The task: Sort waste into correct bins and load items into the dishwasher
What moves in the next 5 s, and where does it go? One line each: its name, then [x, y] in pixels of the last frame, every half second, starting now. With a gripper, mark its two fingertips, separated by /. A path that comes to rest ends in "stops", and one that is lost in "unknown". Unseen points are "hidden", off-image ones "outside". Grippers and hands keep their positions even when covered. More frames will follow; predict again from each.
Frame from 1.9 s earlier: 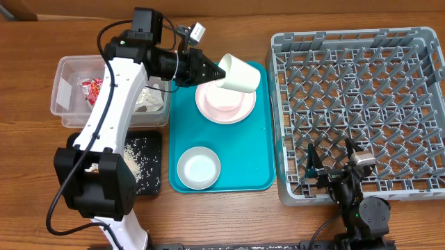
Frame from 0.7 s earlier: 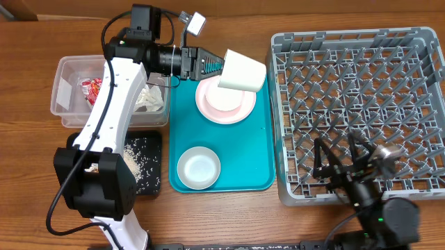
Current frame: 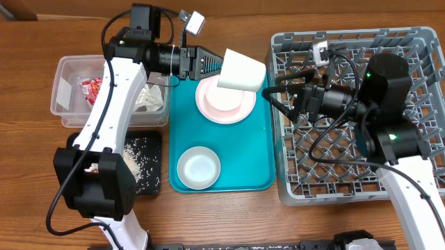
white cup: [241, 71] [241, 71] [242, 72] [244, 73] [244, 73] [243, 74] [261, 74] [308, 66] [325, 67] [324, 76] [325, 80]
robot's left gripper: [231, 65]/[231, 65] [231, 66]/[231, 66] [236, 68]/[236, 68] [236, 68]/[236, 68] [237, 68]/[236, 68] [231, 66]/[232, 67] [211, 64]/[218, 64] [208, 65]/[217, 64] [201, 66]/[218, 65] stops
robot's right gripper: [259, 92]/[271, 90] [254, 86]/[264, 84] [249, 84]/[255, 80] [242, 89]/[247, 83] [242, 87]/[247, 82] [240, 90]/[247, 86] [259, 90]/[274, 94] [309, 79]/[332, 87] [316, 89]/[339, 97] [317, 96]/[340, 103] [317, 98]/[340, 106]

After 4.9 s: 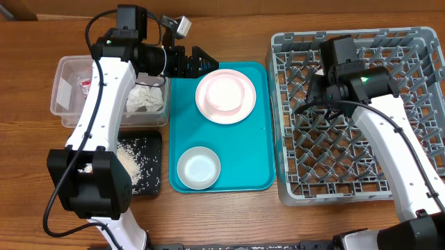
white cup: [325, 78] [323, 85] [316, 90] [310, 95] [305, 101] [298, 107] stops
robot's left gripper: [198, 66]/[218, 65] [197, 66]/[217, 65] [196, 66]/[217, 65] [196, 66]/[217, 65] [196, 66]/[217, 65] [196, 66]/[217, 65] [196, 65]/[217, 64] [195, 63]/[216, 62] [175, 67]/[202, 60] [159, 65]/[189, 57] [154, 65]/[185, 57]
robot's right gripper: [318, 98]/[341, 106] [314, 104]/[336, 111] [305, 104]/[327, 111] [301, 108]/[322, 116] [298, 110]/[324, 120] [296, 110]/[326, 120] [271, 94]/[296, 103] [261, 95]/[278, 100] [238, 103]/[252, 103] [209, 107]/[225, 105] [202, 99]/[218, 97]

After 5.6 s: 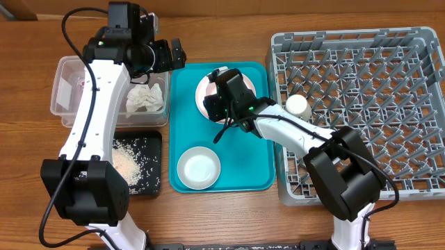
pink bowl: [225, 92] [226, 92] [233, 90] [243, 73] [253, 56] [279, 59] [305, 62] [328, 66] [336, 73] [339, 76] [339, 76]
robot's right gripper: [205, 105]/[220, 104] [210, 107]/[223, 106] [220, 109]/[227, 107] [223, 100]/[223, 100] [248, 63]/[248, 63] [328, 42]/[328, 42] [327, 53]/[327, 53] [335, 52]/[335, 53] [364, 49]/[363, 68] [375, 55]/[387, 77] [357, 64]/[379, 88]

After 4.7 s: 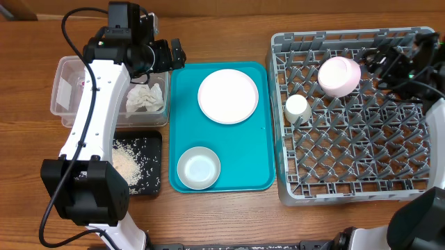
robot's right gripper: [359, 58]/[380, 83] [357, 64]/[380, 88] [357, 64]/[380, 88] [357, 64]/[380, 88] [357, 64]/[380, 88] [357, 64]/[380, 88] [357, 64]/[380, 88] [357, 64]/[380, 88] [347, 69]/[365, 96] [347, 75]/[356, 92] [326, 63]/[326, 63]

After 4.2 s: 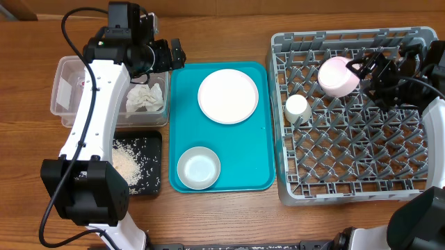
light grey bowl: [199, 168] [199, 168] [199, 168] [199, 168] [199, 168] [199, 168] [199, 168] [199, 168] [199, 168] [201, 166] [208, 160]
robot's right gripper: [344, 66]/[359, 94] [340, 81]/[340, 82] [333, 64]/[333, 64] [362, 72]/[362, 72] [344, 76]/[344, 76] [263, 110]/[276, 111] [195, 175]/[215, 166] [176, 175]/[194, 165] [182, 181]/[197, 173] [184, 184]/[199, 175] [195, 175]/[214, 165]

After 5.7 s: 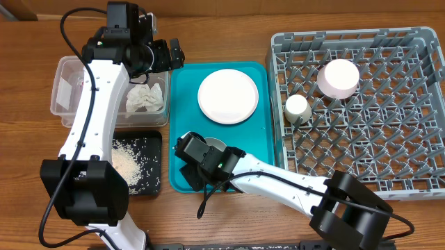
light grey bowl: [209, 158] [209, 158] [209, 158] [209, 158] [210, 158] [212, 157] [228, 145] [278, 118] [313, 104] [328, 102] [337, 102]
robot's right gripper: [191, 178]/[206, 170] [193, 175]/[202, 171] [196, 177]/[205, 172] [195, 175]/[203, 171] [196, 175]/[203, 172] [200, 175]/[202, 174] [209, 169]/[209, 169] [263, 131]/[263, 131] [337, 96]/[337, 96] [336, 90]/[336, 90] [350, 93]/[350, 93]

